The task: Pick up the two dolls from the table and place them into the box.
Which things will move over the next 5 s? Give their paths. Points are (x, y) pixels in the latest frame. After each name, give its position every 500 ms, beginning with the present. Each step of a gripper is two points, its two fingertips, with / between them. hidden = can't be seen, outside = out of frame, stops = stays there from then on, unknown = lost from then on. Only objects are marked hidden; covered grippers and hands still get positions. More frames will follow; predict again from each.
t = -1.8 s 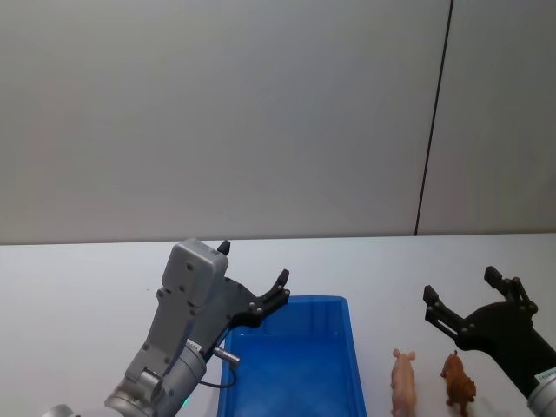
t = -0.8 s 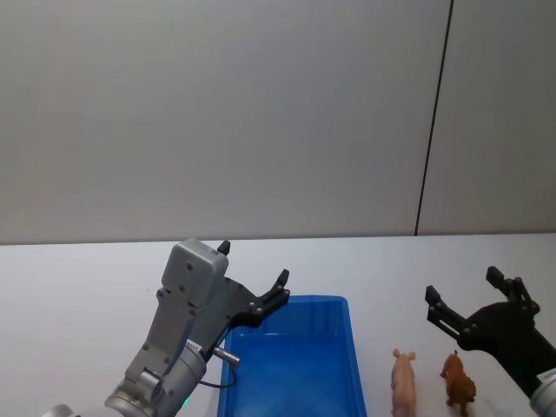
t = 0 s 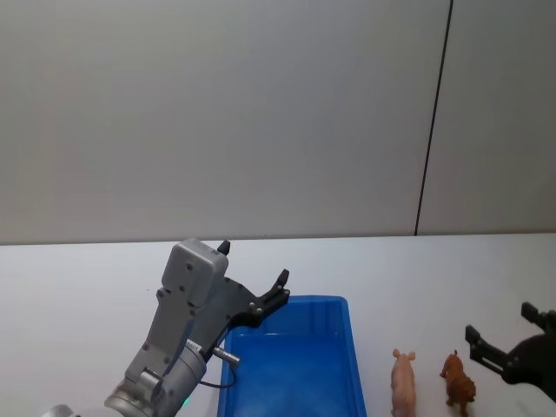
brown toy animal: (459, 383) (459, 383) (459, 383) (459, 383) (459, 382) (460, 366) (437, 336) (382, 315) (325, 340) (288, 394) (288, 394)
right gripper: (469, 328)/(526, 305) (460, 367)/(512, 342) (446, 385)/(496, 361) (445, 394)/(489, 374) (448, 395)/(482, 381) (453, 377)/(478, 369) (432, 353)/(457, 340) (379, 336)/(401, 316) (328, 330)/(356, 304) (307, 341)/(348, 304) (354, 349)/(400, 317)

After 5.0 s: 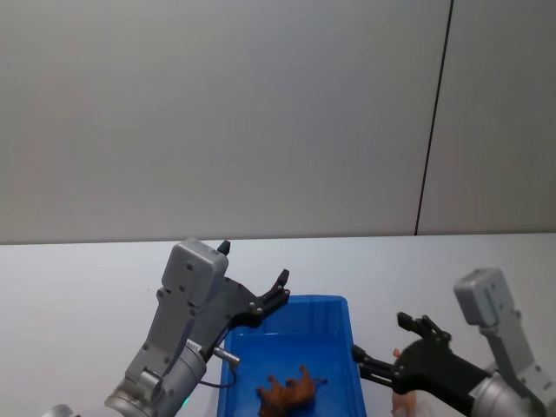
brown toy animal: (288, 394) (288, 394) (288, 394) (288, 394) (288, 394) (288, 394) (288, 394) (275, 393) (267, 393) stops
pink toy pig: (403, 385) (403, 385) (403, 385) (404, 383) (406, 379) (406, 350) (381, 327) (334, 368) (314, 400) stops
left gripper: (227, 242)/(286, 271) (227, 242)/(286, 271) (227, 242)/(286, 271) (227, 242)/(286, 271) (227, 242)/(286, 271) (227, 242)/(286, 271) (227, 242)/(286, 271) (227, 242)/(286, 271) (227, 242)/(286, 271) (227, 242)/(286, 271) (208, 249)/(268, 277)
right gripper: (354, 349)/(400, 317) (375, 368)/(422, 339) (387, 385)/(435, 361) (390, 396)/(429, 378) (399, 397)/(425, 388) (399, 370)/(425, 361) (375, 349)/(401, 338) (328, 350)/(359, 328) (316, 354)/(355, 321) (344, 355)/(387, 320) (366, 356)/(409, 322)

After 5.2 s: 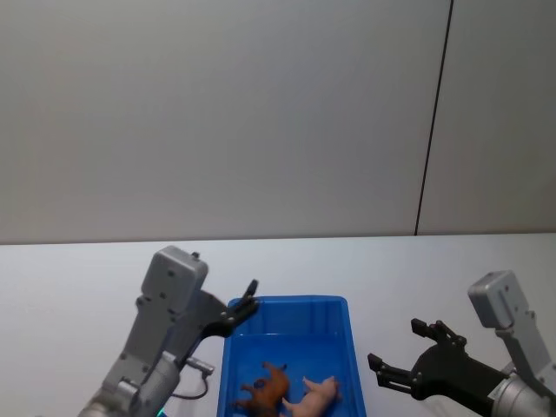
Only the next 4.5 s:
small blue toy: (156, 415) hidden hidden (156, 415) (156, 415) (156, 415) (160, 401) (166, 378) (216, 335) (265, 360)
left gripper: (195, 254)/(255, 281) (154, 303)/(216, 327) (113, 353)/(176, 372) (122, 379)/(185, 397) (131, 398)/(191, 413) (138, 408)/(183, 415) (147, 394)/(180, 401) (156, 365)/(185, 375) (208, 318)/(234, 333) (251, 295)/(292, 323)

